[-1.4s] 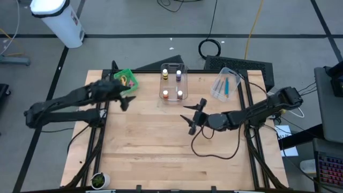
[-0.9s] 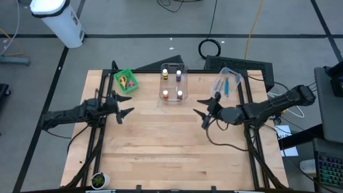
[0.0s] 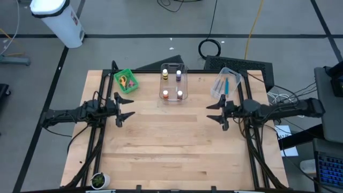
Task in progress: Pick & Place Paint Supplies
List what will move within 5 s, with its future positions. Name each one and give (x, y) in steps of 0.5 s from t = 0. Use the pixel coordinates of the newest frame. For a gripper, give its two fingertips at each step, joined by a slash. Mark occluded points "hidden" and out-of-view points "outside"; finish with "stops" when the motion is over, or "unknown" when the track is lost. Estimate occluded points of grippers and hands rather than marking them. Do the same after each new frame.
robot's right gripper: (207, 114)/(207, 107) (212, 109)/(212, 102) (217, 105)/(218, 98) (216, 102)/(219, 96) (218, 98)/(222, 92) stops

